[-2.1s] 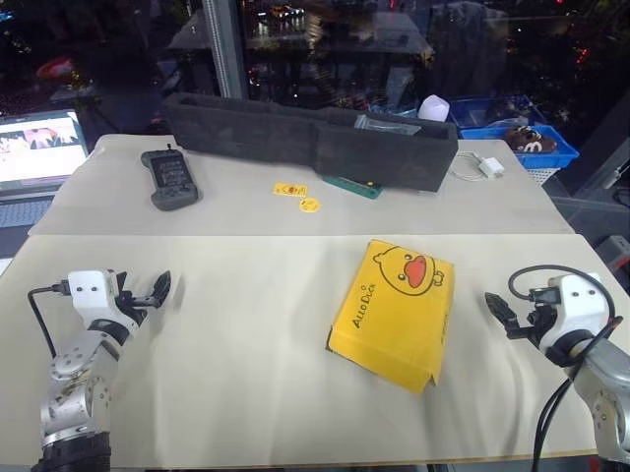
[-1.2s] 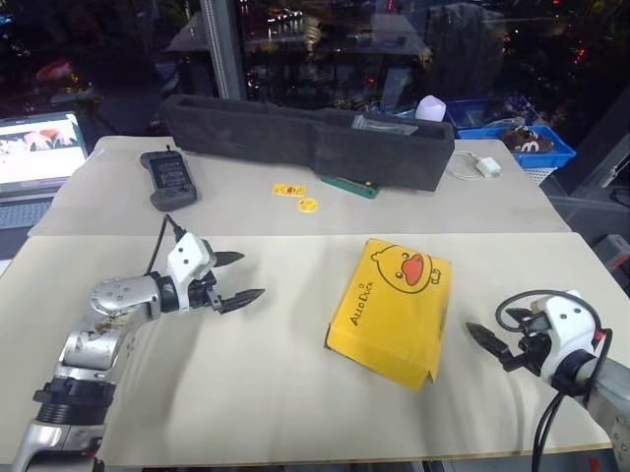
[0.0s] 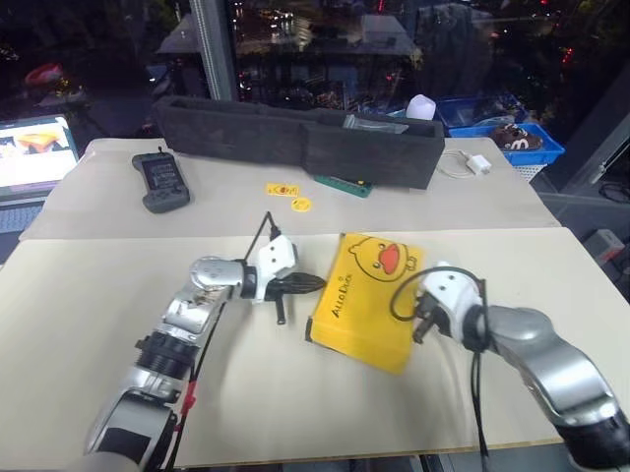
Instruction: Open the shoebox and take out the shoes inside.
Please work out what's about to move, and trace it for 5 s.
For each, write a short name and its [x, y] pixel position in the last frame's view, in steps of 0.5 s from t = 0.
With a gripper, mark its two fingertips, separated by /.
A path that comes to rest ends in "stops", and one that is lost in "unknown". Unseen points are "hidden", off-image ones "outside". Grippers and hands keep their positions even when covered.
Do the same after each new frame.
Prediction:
yellow duck shoebox: [365, 301] [297, 299] [278, 307] [281, 303] [279, 307] [277, 306] [262, 307] [246, 309] [233, 310] [224, 309] [222, 309]
left gripper: [325, 281]/[326, 284] [251, 299]/[251, 303] [236, 299]/[236, 303] [223, 304]/[223, 308] [172, 319]/[172, 322] [156, 341]/[156, 345] [167, 357]/[168, 361] [179, 373]/[180, 376] [186, 384]/[187, 386] [176, 374]/[177, 377] [184, 370]/[185, 374]
right gripper: [411, 308]/[411, 304] [337, 287]/[337, 283] [323, 302]/[323, 299] [335, 282]/[335, 278] [349, 288]/[349, 285] [356, 307]/[356, 304] [289, 282]/[289, 278] [222, 256]/[222, 253] [189, 245]/[188, 238] [290, 292]/[283, 270] [299, 308]/[287, 280]

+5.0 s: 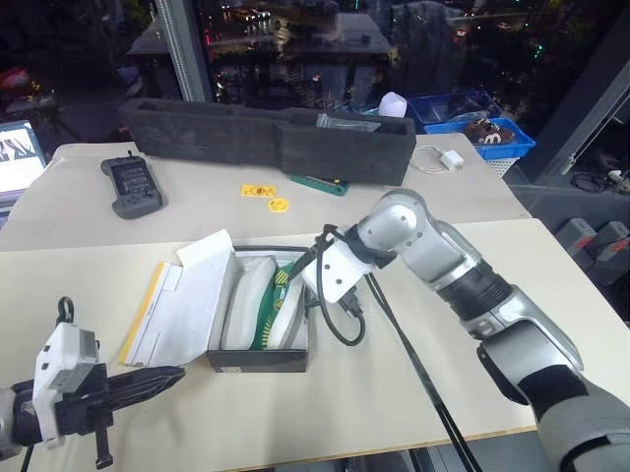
yellow duck shoebox: [222, 309] [224, 309] [224, 309] [219, 307] [209, 301] [207, 286] [192, 263] [194, 211] [197, 211] [192, 213] [189, 213]
green shoe with white sole: [283, 306] [285, 306] [283, 306] [276, 304] [254, 294] [240, 247] [240, 181] [303, 195] [396, 166] [413, 244] [413, 253]
green shoe with white sole: [252, 306] [254, 306] [253, 306] [248, 304] [235, 300] [236, 288] [228, 253] [211, 191] [212, 191] [206, 194] [204, 194]
left gripper: [184, 370]/[185, 374] [186, 367]/[187, 371] [188, 367]/[189, 370] [189, 366]/[190, 369] [192, 363]/[193, 366] [192, 363]/[193, 366] [192, 361]/[192, 364] [192, 357]/[193, 360] [193, 356]/[194, 359] [197, 354]/[198, 357] [202, 351]/[203, 354]
right gripper: [299, 308]/[287, 280] [300, 315]/[279, 296] [295, 318]/[274, 303] [290, 313]/[278, 304] [268, 300]/[261, 282] [249, 247]/[249, 229] [246, 172]/[256, 162] [303, 181]/[314, 170] [389, 164]/[401, 156] [390, 252]/[403, 239] [336, 260]/[350, 237]

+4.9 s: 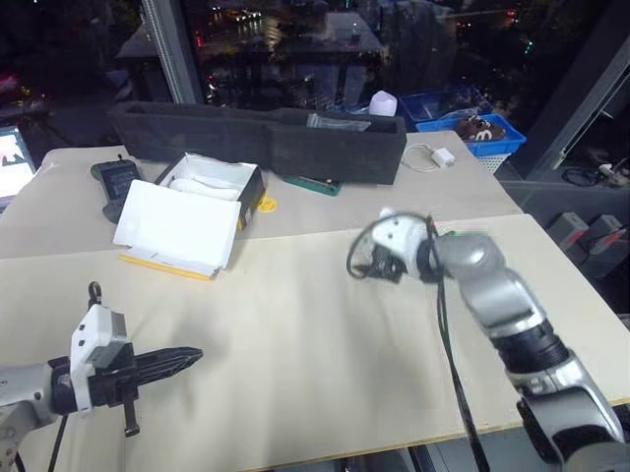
yellow duck shoebox: [190, 213] [187, 213] [193, 211] [197, 211] [197, 211] [199, 210] [199, 210] [201, 209] [236, 208] [182, 275] [197, 272]
green shoe with white sole: [205, 194] [202, 193] [209, 192] [213, 192] [213, 192] [215, 192] [215, 192] [217, 192] [271, 203] [224, 260] [231, 258]
left gripper: [202, 351]/[203, 354] [205, 351]/[206, 354] [199, 324]/[200, 326] [213, 267]/[220, 269] [211, 247]/[233, 250] [228, 241]/[254, 245] [225, 238]/[242, 242] [226, 242]/[232, 244] [182, 245]/[184, 249] [136, 355]/[138, 360] [137, 324]/[143, 347]
right gripper: [354, 268]/[372, 246] [264, 225]/[264, 200] [262, 233]/[268, 208] [325, 237]/[332, 207] [356, 244]/[369, 216] [359, 245]/[373, 217] [359, 245]/[373, 217] [357, 244]/[372, 216] [352, 242]/[368, 215] [351, 231]/[368, 204] [348, 229]/[362, 200]

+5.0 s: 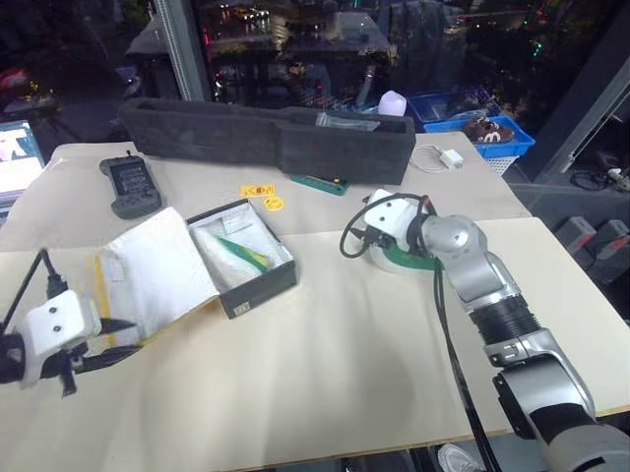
yellow duck shoebox: [197, 272] [205, 272] [196, 275] [201, 273] [194, 276] [196, 271] [201, 266] [196, 264] [189, 261] [206, 259] [204, 260]
green shoe with white sole: [416, 255] [415, 255] [404, 251] [411, 253] [403, 252] [399, 253] [399, 253] [399, 253] [405, 254] [420, 258] [415, 256]
green shoe with white sole: [231, 258] [237, 256] [228, 258] [232, 257] [226, 259] [226, 259] [228, 257] [223, 254] [214, 239] [316, 159] [439, 245]
left gripper: [137, 324]/[143, 347] [138, 268]/[153, 300] [128, 286]/[142, 315] [139, 287]/[149, 307] [144, 297]/[144, 300] [141, 295]/[141, 298] [141, 291]/[141, 294] [145, 289]/[145, 292] [157, 289]/[157, 293] [167, 288]/[167, 291] [189, 285]/[189, 288]
right gripper: [348, 229]/[362, 200] [342, 232]/[352, 201] [244, 240]/[249, 205] [229, 266]/[234, 232] [238, 267]/[243, 241] [232, 281]/[241, 254] [243, 273]/[248, 255] [237, 268]/[244, 253] [229, 255]/[239, 243] [333, 187]/[341, 178] [443, 270]/[455, 260]

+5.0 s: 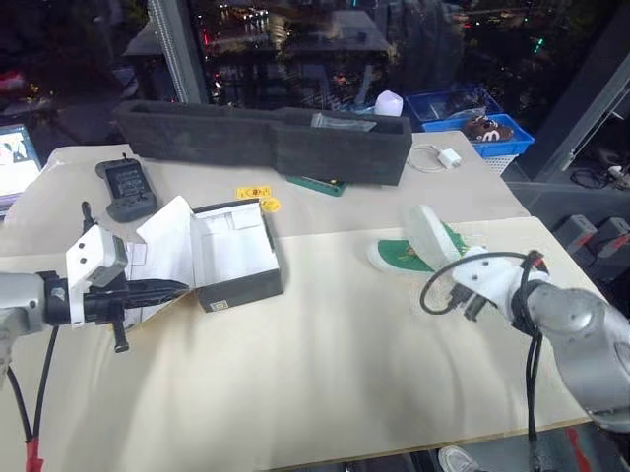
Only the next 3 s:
green shoe with white sole: [439, 245] [448, 259] [434, 270] [419, 281] [419, 287] [417, 294] [415, 298]
left gripper: [189, 285]/[189, 288] [195, 285]/[195, 288] [197, 284]/[197, 287] [199, 283]/[199, 286] [155, 286]/[157, 289] [100, 289]/[104, 291] [61, 292]/[66, 294]
right gripper: [443, 270]/[455, 260] [455, 287]/[465, 275] [448, 298]/[455, 283] [441, 308]/[446, 292] [449, 294]/[465, 279] [459, 271]/[489, 265] [468, 257]/[506, 255]

